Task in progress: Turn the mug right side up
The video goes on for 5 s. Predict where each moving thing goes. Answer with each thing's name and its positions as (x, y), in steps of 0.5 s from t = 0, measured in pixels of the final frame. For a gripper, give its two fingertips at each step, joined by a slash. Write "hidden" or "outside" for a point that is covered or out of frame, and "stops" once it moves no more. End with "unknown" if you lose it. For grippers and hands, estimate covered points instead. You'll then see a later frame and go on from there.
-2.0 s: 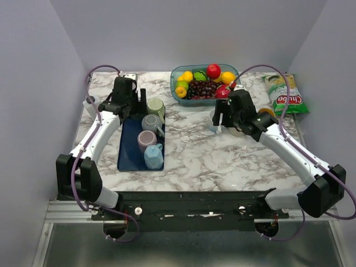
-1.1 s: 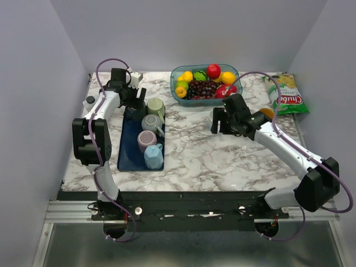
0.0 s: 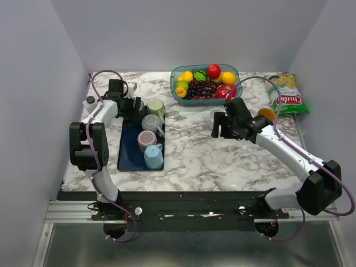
dark grey mug: (139, 110) (139, 110) (138, 108) (138, 107) (137, 106) (136, 103) (145, 98) (160, 94) (167, 91) (169, 90) (170, 89)
robot's left gripper: (125, 115)/(138, 117) (129, 115)/(134, 116) (129, 116)/(134, 116) (129, 114)/(129, 114) (128, 115)/(128, 115) (126, 110)/(126, 110) (135, 109)/(135, 109) (162, 108)/(162, 108) (169, 106)/(169, 106) (171, 105)/(171, 105) (171, 104)/(171, 104)
robot's right gripper: (212, 134)/(227, 135) (214, 136)/(228, 136) (214, 136)/(228, 136) (213, 136)/(228, 137) (213, 136)/(227, 137) (211, 134)/(225, 135) (198, 127)/(211, 128) (178, 118)/(187, 115) (173, 109)/(184, 106) (171, 106)/(179, 105) (172, 104)/(176, 103)

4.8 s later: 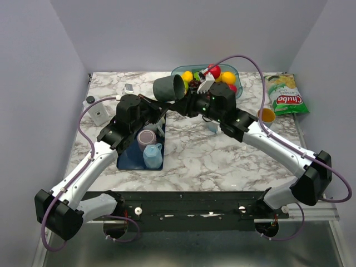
dark grey mug: (169, 89) (171, 88) (184, 88) (191, 92) (191, 110) (192, 117) stops
robot's left gripper: (171, 104)/(171, 104) (173, 104)/(173, 104) (173, 108)/(176, 101) (160, 109)/(172, 98) (146, 111)/(163, 102) (145, 114)/(162, 105) (143, 119)/(161, 110) (140, 129)/(159, 121) (151, 142)/(167, 135) (165, 150)/(180, 143) (154, 157)/(169, 149)
robot's right gripper: (172, 105)/(176, 104) (175, 103)/(176, 103) (181, 100)/(182, 100) (195, 107)/(197, 107) (194, 124)/(196, 123) (195, 126)/(197, 126) (194, 125)/(199, 124) (185, 113)/(202, 112) (192, 128)/(208, 127) (195, 127)/(211, 126) (196, 130)/(211, 128)

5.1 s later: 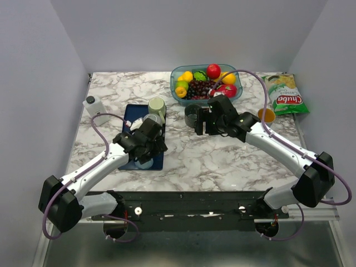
light blue faceted mug: (145, 157) (144, 157) (138, 157) (137, 157) (136, 157) (136, 157) (133, 157) (130, 157) (129, 156) (129, 151) (139, 122)
robot's left gripper: (151, 158)/(165, 150) (140, 163)/(153, 153) (132, 162)/(140, 156) (136, 163)/(148, 151) (141, 160)/(149, 144) (139, 162)/(146, 147) (136, 163)/(140, 154) (136, 161)/(137, 157) (134, 161)/(135, 158) (134, 157)/(134, 156) (144, 130)/(145, 129)
robot's right gripper: (196, 130)/(211, 129) (196, 133)/(211, 132) (196, 134)/(211, 133) (196, 134)/(211, 133) (199, 138)/(214, 137) (200, 139)/(215, 138) (200, 139)/(215, 138) (200, 139)/(215, 138) (201, 139)/(215, 138) (200, 139)/(215, 138) (194, 130)/(210, 129)

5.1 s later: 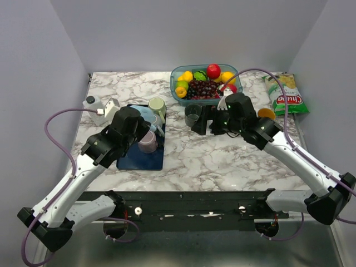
light blue faceted mug: (141, 117) (182, 84) (199, 71) (203, 68) (207, 69) (214, 76) (245, 99) (258, 134) (266, 140) (270, 139) (270, 139)
robot's left gripper: (148, 125)/(149, 124) (186, 97)/(187, 97) (199, 88)/(200, 88) (203, 85)/(203, 86) (205, 87)/(206, 87) (202, 89)/(206, 92) (180, 105)/(196, 105) (175, 113)/(193, 113) (174, 117)/(191, 117) stops
robot's right gripper: (192, 128)/(208, 127) (188, 115)/(199, 112) (211, 98)/(218, 93) (209, 93)/(210, 88) (208, 89)/(207, 88) (212, 92)/(213, 92) (237, 109)/(239, 109) (256, 145)/(258, 146) (263, 155)/(265, 156) (266, 149)/(268, 150) (263, 136)/(276, 143)

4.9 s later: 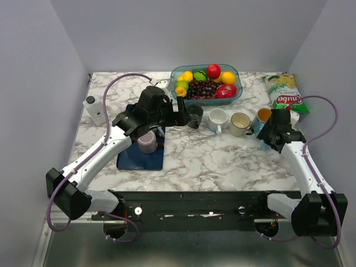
mauve patterned mug: (148, 141) (148, 141) (148, 141) hidden hidden hidden (140, 145) (139, 144) (141, 137) (165, 104) (190, 83)
robot's left gripper: (173, 118)/(190, 119) (160, 125)/(179, 123) (151, 150)/(166, 139) (151, 156)/(162, 141) (148, 151)/(156, 137) (145, 155)/(151, 145) (146, 152)/(149, 147) (147, 149)/(147, 149) (152, 140)/(152, 140) (174, 107)/(174, 107) (195, 94)/(195, 94)
robot's right gripper: (263, 137)/(276, 144) (262, 119)/(277, 127) (249, 113)/(262, 119) (248, 118)/(262, 124) (248, 120)/(262, 126) (248, 122)/(261, 128) (247, 123)/(260, 129) (248, 123)/(261, 129) (243, 123)/(255, 129) (221, 119)/(227, 123) (208, 103)/(209, 104)

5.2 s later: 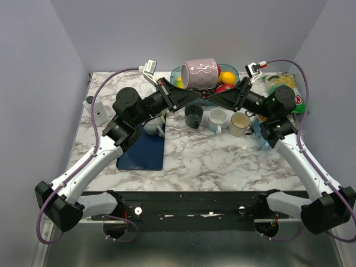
mauve patterned mug: (200, 74) (205, 75) (205, 77) (212, 87) (236, 113) (244, 133) (244, 142) stops
robot's left gripper: (200, 93)/(200, 93) (204, 96)/(204, 96) (206, 96)/(206, 96) (192, 100)/(204, 103) (164, 106)/(183, 107) (167, 109)/(186, 110) (167, 110)/(186, 111) (167, 110)/(186, 112) (162, 111)/(181, 111) (154, 127)/(173, 124) (152, 135)/(163, 132)
robot's right gripper: (208, 97)/(208, 98) (210, 92)/(207, 94) (208, 94)/(208, 94) (213, 102)/(213, 102) (242, 127)/(243, 127) (249, 145)/(250, 145) (248, 152)/(248, 153) (246, 150)/(249, 150) (241, 146)/(254, 149) (231, 129)/(249, 132) (226, 129)/(241, 130)

